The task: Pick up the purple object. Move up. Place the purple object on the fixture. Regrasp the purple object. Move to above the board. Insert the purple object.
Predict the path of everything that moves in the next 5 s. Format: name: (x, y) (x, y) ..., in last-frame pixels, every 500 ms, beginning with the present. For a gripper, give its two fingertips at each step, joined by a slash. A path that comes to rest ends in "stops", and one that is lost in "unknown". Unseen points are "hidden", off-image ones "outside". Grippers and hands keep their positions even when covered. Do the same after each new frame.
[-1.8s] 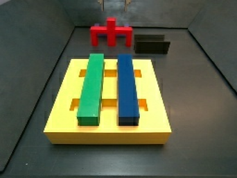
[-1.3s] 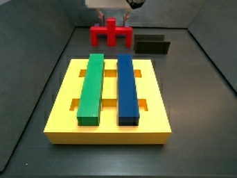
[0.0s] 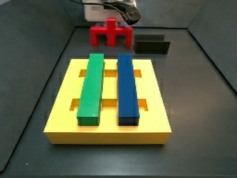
purple three-legged block: (113, 30) (114, 30) (115, 30) (116, 26) (118, 16) (127, 6) (135, 3) (143, 1) (152, 0) (158, 0) (163, 8)
robot gripper: (105, 34)/(118, 35) (108, 34)/(119, 34) (111, 33)/(120, 33) (112, 30)/(121, 30) (113, 20)/(123, 20) (122, 10)/(133, 10) outside outside outside outside (158, 6)/(173, 6)

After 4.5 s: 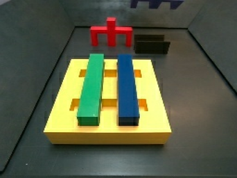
purple three-legged block: (158, 0) (163, 8) (162, 26) (158, 35) (157, 37) stops
robot gripper: outside (158, 6)/(173, 6) (159, 23)/(172, 23) (156, 32)/(168, 32) (154, 34)/(168, 34) (151, 29)/(177, 29) (153, 24)/(180, 23) (153, 25)/(179, 24) (153, 26)/(179, 25) (152, 26)/(178, 25) (150, 25)/(176, 24)

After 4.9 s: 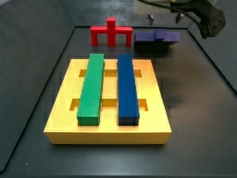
purple three-legged block: (157, 38) (157, 38) (157, 38) (157, 38) (157, 38) (157, 38) (157, 37) (158, 33) (160, 26) (162, 19) hidden
robot gripper: (151, 25)/(176, 24) (149, 28)/(175, 26) (148, 30)/(173, 29) (147, 32)/(173, 31) (146, 34)/(172, 33) (150, 34)/(167, 34) (153, 33)/(166, 33) (153, 29)/(166, 29) (156, 21)/(169, 21) (158, 13)/(171, 12) outside

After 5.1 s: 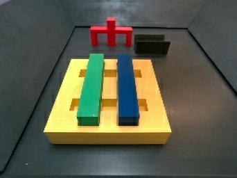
purple three-legged block: hidden hidden hidden hidden (112, 9) (111, 43) (105, 63) (105, 69) (104, 74) (105, 78) (106, 80)
robot gripper: outside outside outside outside outside (98, 31)/(125, 31) (93, 53)/(118, 53) (92, 60)/(117, 59) (92, 66)/(116, 66) (93, 70)/(117, 69) (95, 73)/(119, 72)

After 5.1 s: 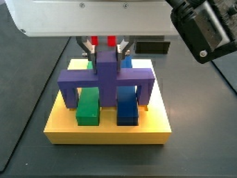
purple three-legged block: (107, 81) (109, 83) (108, 86) (108, 87) (107, 87) (106, 87) (106, 88) (106, 88) (107, 88) (108, 87) (110, 87)
robot gripper: (95, 73)/(119, 72) (97, 76)/(120, 76) (97, 79)/(120, 79) (98, 80)/(120, 80) (96, 80)/(119, 80) (96, 80)/(118, 80) (96, 81)/(118, 81) (96, 81)/(118, 81) (96, 81)/(119, 81) (98, 81)/(120, 81) (99, 81)/(121, 81)

